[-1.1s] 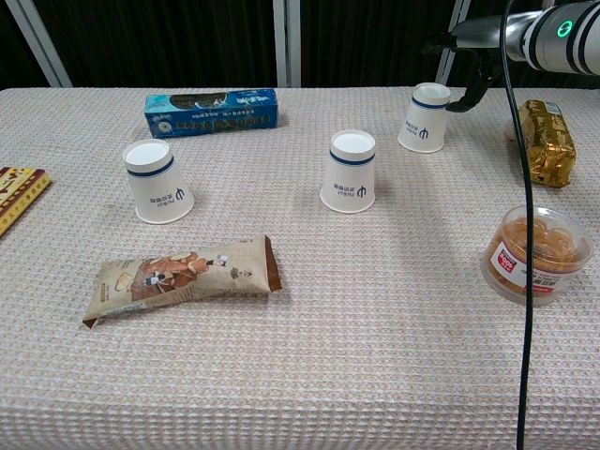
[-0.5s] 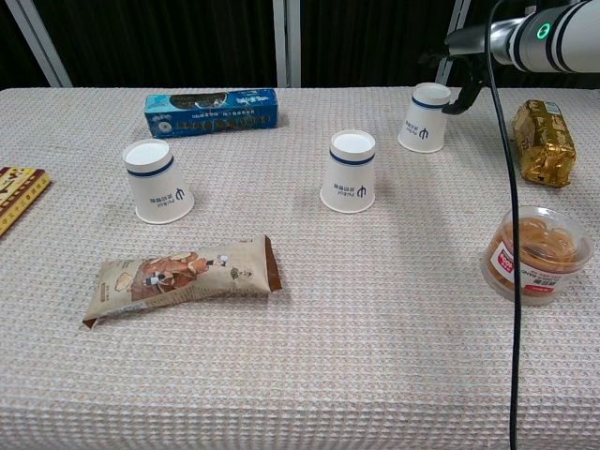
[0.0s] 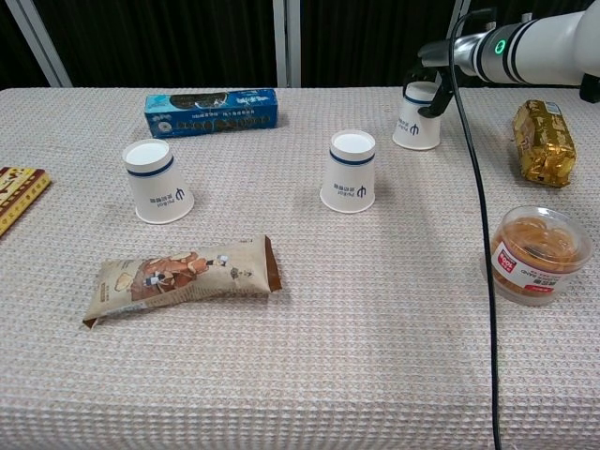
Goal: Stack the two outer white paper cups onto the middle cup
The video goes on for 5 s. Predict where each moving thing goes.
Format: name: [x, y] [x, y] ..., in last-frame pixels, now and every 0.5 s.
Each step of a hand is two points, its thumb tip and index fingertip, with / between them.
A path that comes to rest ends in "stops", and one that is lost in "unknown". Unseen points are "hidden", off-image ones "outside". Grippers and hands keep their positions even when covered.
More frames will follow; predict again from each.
white paper cup with blue stripe: [419, 115] [397, 85] [393, 94] [358, 118] [351, 164] stops
white paper cup with blue stripe: [157, 182] [157, 182] [157, 182] [157, 182] [157, 182] [157, 182] [157, 182] [160, 180] [205, 128] [293, 91] [351, 97]
left robot hand: outside outside outside outside outside outside [105, 170]/[152, 106] [138, 181]/[169, 140] [190, 128]/[206, 84] [283, 88]/[292, 42] [346, 92]/[357, 49]
right robot hand: [420, 112]/[404, 91] [405, 80]/[383, 49] [409, 91]/[371, 58] [372, 118]/[331, 93] [395, 182]/[325, 115] [499, 142]/[442, 42] outside outside outside outside outside

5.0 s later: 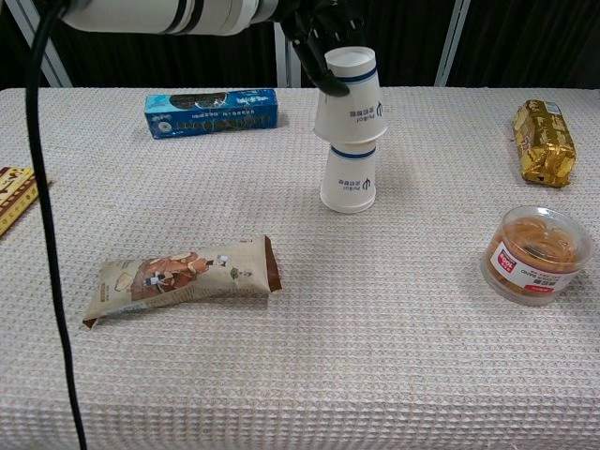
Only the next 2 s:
white paper cup with blue stripe: [351, 97] [350, 111] [345, 138] [344, 167] [350, 170]
left robot hand: [346, 92]/[357, 49] [348, 107]/[360, 64] [339, 139]/[357, 94] [312, 165]/[342, 108] [267, 107]/[302, 37]

